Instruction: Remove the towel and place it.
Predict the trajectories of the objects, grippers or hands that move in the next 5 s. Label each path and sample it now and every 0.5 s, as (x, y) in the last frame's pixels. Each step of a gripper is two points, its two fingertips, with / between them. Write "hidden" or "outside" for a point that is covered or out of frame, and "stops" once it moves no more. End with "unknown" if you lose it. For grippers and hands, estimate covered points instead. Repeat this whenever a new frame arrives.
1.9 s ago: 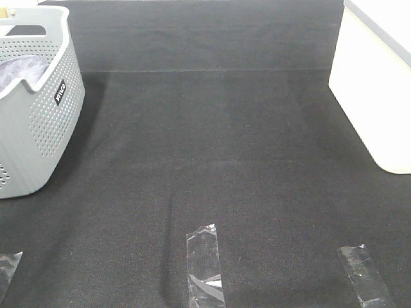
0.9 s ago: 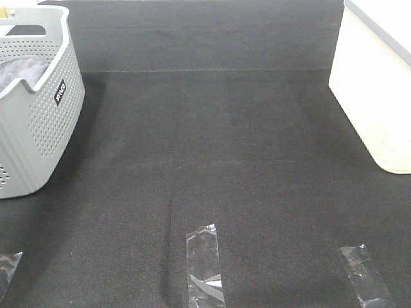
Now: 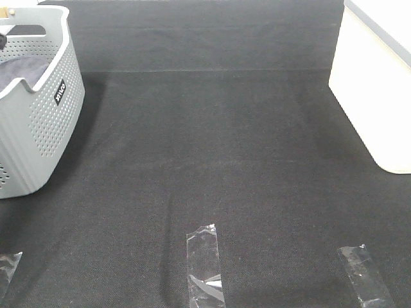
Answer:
grey-purple towel: (21, 72) (21, 72) (21, 72) (21, 72) (21, 72) (21, 72) (21, 71) (19, 53) (32, 45) (69, 50) (94, 50)

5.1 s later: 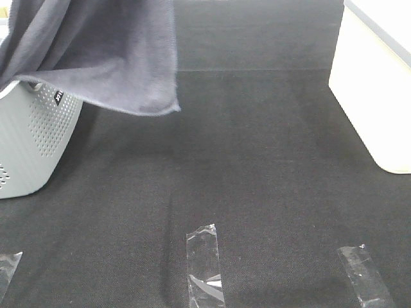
grey-purple towel: (98, 50) (112, 57) (115, 59) (118, 60) (119, 60) (118, 59) (115, 61) (114, 63) (120, 66) (134, 64) (149, 67)
right gripper: outside (342, 83)/(320, 110) (286, 91)/(271, 111) (227, 100)/(218, 111) (183, 106)/(179, 111) (179, 105)/(176, 110) (178, 103)/(176, 107) (179, 108)/(177, 112) (187, 105)/(185, 109) (209, 93)/(209, 98) (239, 95)/(241, 101)

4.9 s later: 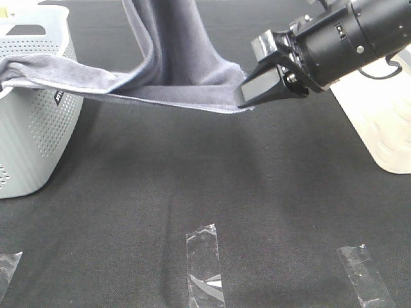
grey-purple towel: (148, 65) (154, 70) (191, 58) (147, 53) (197, 61) (244, 73) (232, 82) (222, 76) (219, 56) (217, 48) (219, 52)
right gripper: (236, 95)/(238, 101) (248, 92)/(251, 98) (298, 36)/(301, 40) outside outside outside outside outside outside outside outside

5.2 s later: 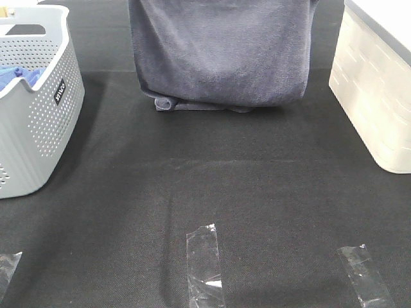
grey-purple towel: (222, 53) (233, 77) (228, 121) (229, 168) (236, 215) (239, 217) (235, 215) stops
left gripper: outside (137, 9)/(143, 9) (120, 89)/(127, 89) (105, 168)/(113, 169) outside outside outside outside (53, 155)/(121, 162) (76, 99)/(126, 96) (114, 93)/(154, 92)
right gripper: outside (312, 36)/(317, 37) (327, 110)/(333, 111) (369, 178)/(376, 181) outside outside outside (380, 272)/(410, 281) (340, 167)/(393, 162) (294, 96)/(335, 90) (276, 89)/(303, 83)

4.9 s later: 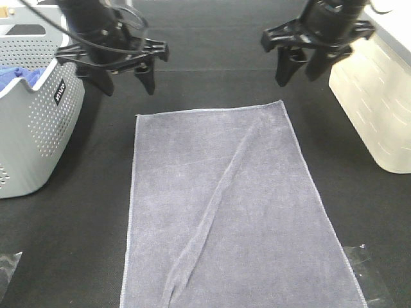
grey-purple towel: (235, 215) (235, 215) (235, 215) (235, 215) (235, 214) (234, 214) (233, 213) (232, 213) (229, 204) (226, 194) (223, 186)
left gripper: (110, 96)/(152, 94) (119, 87)/(157, 89) (116, 86)/(153, 90) (115, 85)/(152, 89) (113, 93)/(149, 97) (114, 108)/(145, 112) (123, 116)/(143, 118) (132, 124)/(140, 124) (133, 102)/(137, 102) (136, 71)/(140, 71) (137, 55)/(141, 55)
right gripper: (281, 86)/(311, 80) (269, 96)/(292, 90) (273, 104)/(290, 99) (274, 112)/(281, 111) (275, 110)/(278, 110) (276, 105)/(279, 105) (276, 105)/(279, 105) (276, 105)/(279, 105) (276, 84)/(279, 84) (280, 58)/(284, 58) (277, 45)/(281, 45)

